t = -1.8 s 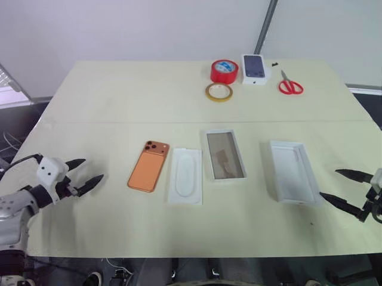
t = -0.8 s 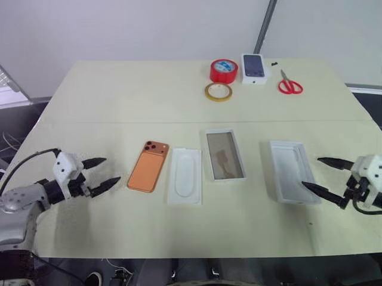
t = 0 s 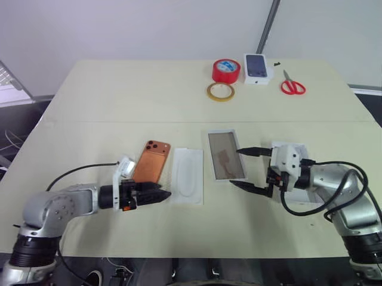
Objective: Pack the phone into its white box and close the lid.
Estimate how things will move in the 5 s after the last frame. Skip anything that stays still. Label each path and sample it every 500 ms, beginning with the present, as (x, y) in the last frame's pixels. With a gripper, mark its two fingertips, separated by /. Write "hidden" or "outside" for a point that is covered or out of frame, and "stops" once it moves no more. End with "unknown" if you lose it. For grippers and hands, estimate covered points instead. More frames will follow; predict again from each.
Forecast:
white moulded insert tray: (187, 176) (189, 175) (192, 173) (187, 158) (192, 153) (200, 152) (208, 151) (211, 154) (213, 157) (212, 158) (210, 158)
white box base with brown interior: (227, 155) (227, 155) (227, 155) (227, 155) (222, 157) (216, 159) (209, 160) stops
left gripper: (162, 186)/(171, 194) (178, 186)/(184, 187) (181, 182)/(183, 181) (176, 166)/(177, 166) (181, 161)/(182, 161) (188, 160)/(189, 159) (196, 159)/(197, 158) (181, 147)/(190, 148) (163, 138)/(176, 148) (152, 136)/(166, 156) (151, 134)/(166, 153)
right gripper: (236, 151)/(229, 181) (237, 150)/(229, 180) (237, 149)/(229, 178) (224, 164)/(221, 191) (226, 165)/(224, 193) (233, 162)/(231, 191) (241, 160)/(237, 188) (229, 146)/(225, 166) (216, 152)/(214, 160) (203, 176)/(203, 177) (196, 166)/(196, 167)

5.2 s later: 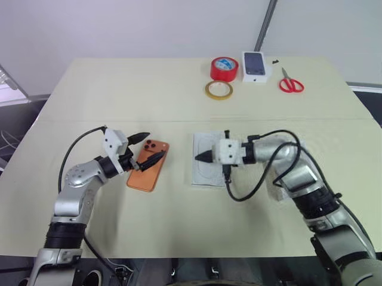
orange phone: (149, 166) (146, 166) (146, 166) (146, 166) (146, 166) (146, 166) (144, 166) (147, 165) (144, 162) stops
white moulded insert tray: (209, 159) (206, 159) (204, 161) (204, 161) (202, 161) (201, 161) (200, 161) (202, 163) (200, 162) stops
white box base with brown interior: (208, 160) (206, 161) (204, 162) (204, 162) (202, 162) (201, 162) (200, 163) (202, 164) (200, 163) stops
white box lid with orange phone picture: (294, 173) (291, 170) (291, 170) (291, 170) (291, 170) (291, 170) (291, 170) (291, 170) (291, 170) (286, 168) (286, 168)
left gripper: (150, 133)/(165, 151) (152, 130)/(167, 148) (151, 129)/(167, 148) (150, 132)/(166, 149) (128, 147)/(142, 156) (135, 160)/(138, 160) (140, 166)/(144, 165) (143, 163)/(149, 160) (153, 164)/(162, 163) (145, 160)/(152, 157) (147, 164)/(153, 162)
right gripper: (195, 157)/(195, 159) (200, 158)/(200, 159) (195, 175)/(195, 176) (199, 151)/(199, 153) (175, 142)/(175, 143) (165, 161)/(165, 163) (157, 163)/(157, 164) (161, 162)/(161, 164) (158, 163)/(158, 164) stops

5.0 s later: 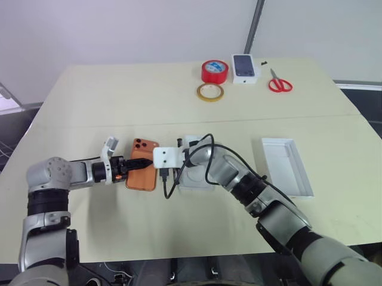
orange phone: (143, 164) (140, 165) (141, 157) (147, 156) (149, 157) (152, 155) (163, 144) (177, 146) (196, 154) (203, 160) (199, 157)
white moulded insert tray: (198, 162) (198, 162) (199, 161) (199, 161) (200, 158) (198, 160) (204, 165) (207, 167) stops
white box base with brown interior: (198, 163) (198, 163) (199, 163) (199, 162) (200, 159) (198, 161) (204, 166) (207, 168) stops
white box lid with orange phone picture: (286, 168) (286, 168) (289, 168) (289, 168) (291, 170) (292, 170) (294, 171) stops
left gripper: (147, 164)/(153, 162) (144, 166)/(147, 164) (146, 157)/(147, 155) (151, 156)/(153, 155) (153, 157)/(155, 155) (156, 155)/(158, 153) (167, 144)/(169, 143) (181, 146)/(183, 145) (199, 153)/(202, 152) (209, 157)/(212, 155) (207, 155)/(214, 151)
right gripper: (156, 163)/(156, 164) (156, 163)/(156, 164) (158, 145)/(156, 155) (194, 174)/(194, 193) (196, 180)/(196, 188) (197, 184)/(197, 187) (203, 191)/(203, 194) (216, 181)/(215, 189) (241, 158)/(236, 174) (238, 159)/(234, 174) (237, 158)/(233, 173)

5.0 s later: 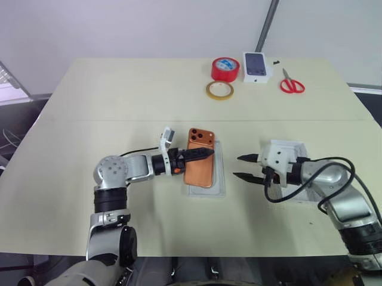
orange phone: (199, 157) (200, 159) (203, 163) (204, 167) (205, 167) (206, 168) (211, 169) (231, 172) (251, 178) stops
white moulded insert tray: (207, 167) (207, 167) (207, 167) (207, 167) (207, 167) (207, 168) (211, 169) (231, 173) (252, 178) stops
white box base with brown interior: (207, 169) (207, 169) (207, 169) (207, 169) (207, 169) (207, 169) (211, 170) (231, 174) (252, 179) stops
white box lid with orange phone picture: (295, 172) (295, 172) (295, 172) (295, 172) (295, 172) (295, 172) (296, 172) (299, 174) (301, 175) stops
left gripper: (207, 155)/(214, 151) (208, 158)/(218, 153) (208, 160)/(220, 153) (202, 165)/(216, 161) (192, 162)/(205, 158) (184, 152)/(189, 151) (178, 158)/(180, 160) (208, 170)/(209, 172) (232, 180)/(233, 181) (235, 179)/(236, 180) (233, 173)/(234, 175)
right gripper: (237, 158)/(233, 173) (230, 157)/(226, 172) (228, 157)/(224, 172) (226, 157)/(222, 171) (226, 157)/(222, 172) (226, 158)/(223, 171) (231, 164)/(230, 165) (248, 168)/(248, 170) (267, 174)/(267, 176) (272, 179)/(272, 181) (271, 179)/(271, 181)

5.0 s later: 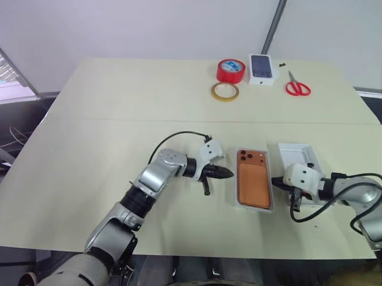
white box lid with orange phone picture: (303, 175) (312, 173) (311, 170) (311, 170) (311, 170) (310, 168) (303, 164) (276, 126) (233, 119) (216, 153) (218, 166)
left gripper: (233, 173)/(234, 175) (214, 159)/(217, 164) (185, 147)/(194, 171) (175, 145)/(181, 173) (178, 149)/(183, 178) (180, 151)/(186, 180) (180, 149)/(186, 178) (179, 146)/(186, 173) (181, 141)/(190, 167) (185, 135)/(196, 160) (198, 155)/(202, 165)
right gripper: (271, 179)/(271, 181) (284, 173)/(280, 179) (292, 155)/(273, 173) (294, 172)/(276, 180) (298, 171)/(279, 178) (292, 172)/(290, 173) (285, 168)/(283, 169) (263, 128)/(261, 128) (229, 122)/(227, 121) (212, 155)/(210, 154) (213, 165)/(211, 164)

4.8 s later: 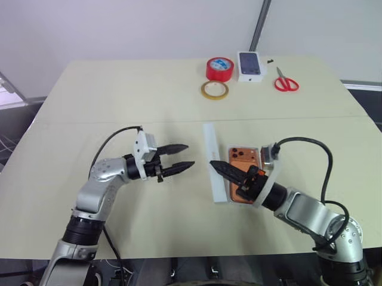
white box base with brown interior: (247, 178) (247, 178) (250, 179) (251, 179) (252, 179) (253, 180) (255, 180) (254, 179) (252, 179) stops
white box lid with orange phone picture: (216, 163) (220, 170) (235, 176) (243, 180) (242, 181) (247, 179) (255, 176) (255, 175) (253, 175) (252, 176) (249, 177)
left gripper: (189, 147)/(195, 162) (211, 168)/(212, 169) (228, 163)/(229, 164) (241, 160)/(242, 161) (230, 167)/(231, 168) (222, 172)/(224, 173) (232, 166)/(233, 167) (233, 165)/(234, 166) (229, 168)/(231, 170) (238, 151)/(239, 152) (246, 161)/(247, 162)
right gripper: (211, 163)/(209, 162) (215, 167)/(214, 166) (252, 166)/(241, 172) (277, 158)/(264, 167) (269, 162)/(264, 167) (264, 172)/(264, 174) (273, 170)/(273, 173) (273, 172)/(273, 175) (271, 175)/(271, 178) (275, 162)/(275, 164) (257, 176)/(257, 178)

